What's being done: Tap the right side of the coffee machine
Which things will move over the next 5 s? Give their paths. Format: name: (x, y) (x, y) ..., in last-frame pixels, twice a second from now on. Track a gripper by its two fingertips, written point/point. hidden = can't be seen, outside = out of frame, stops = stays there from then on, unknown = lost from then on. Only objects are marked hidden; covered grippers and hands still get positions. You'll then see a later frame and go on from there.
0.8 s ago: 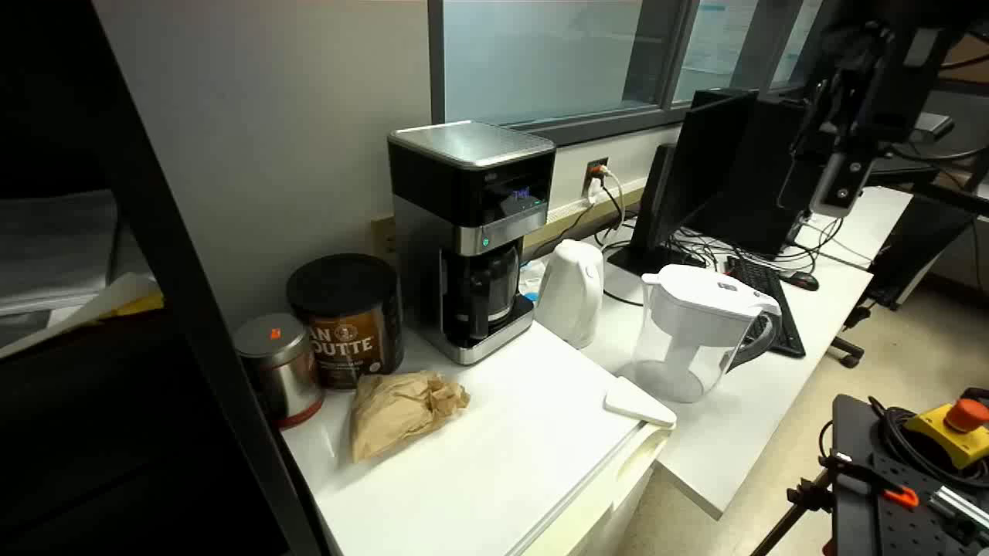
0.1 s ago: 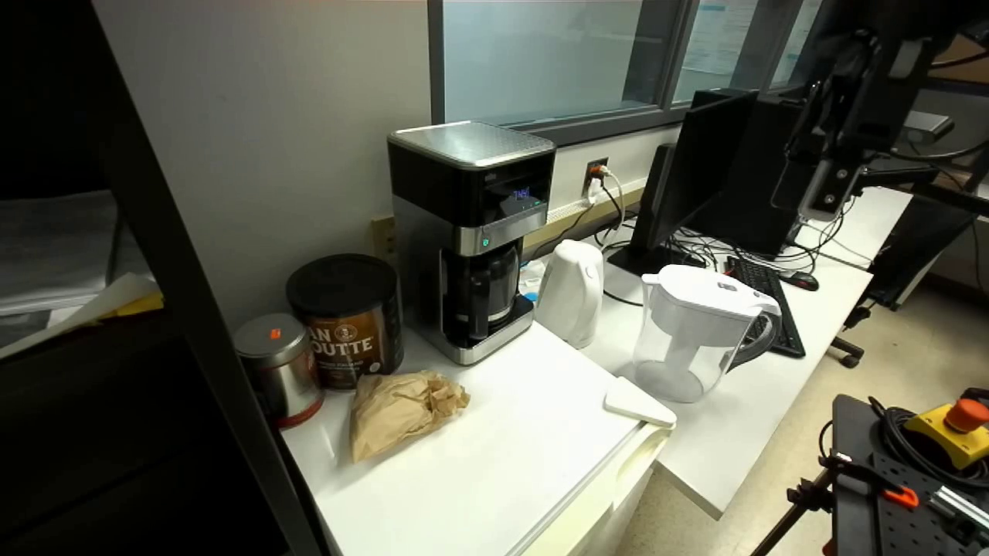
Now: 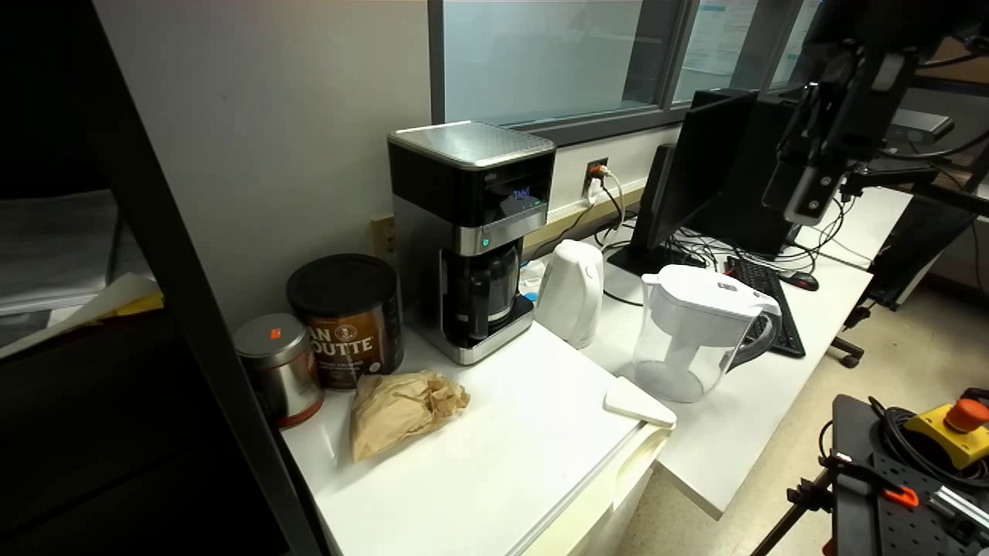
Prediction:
gripper: (772, 206)/(792, 221) (693, 211)/(692, 241) (629, 209)/(626, 218) (608, 210)/(607, 212) (583, 214)/(582, 216) (562, 214)/(561, 215) (549, 216)/(548, 217) (544, 216)/(543, 217) (544, 216)/(543, 217) (543, 216)/(542, 217) (556, 214)/(555, 216)

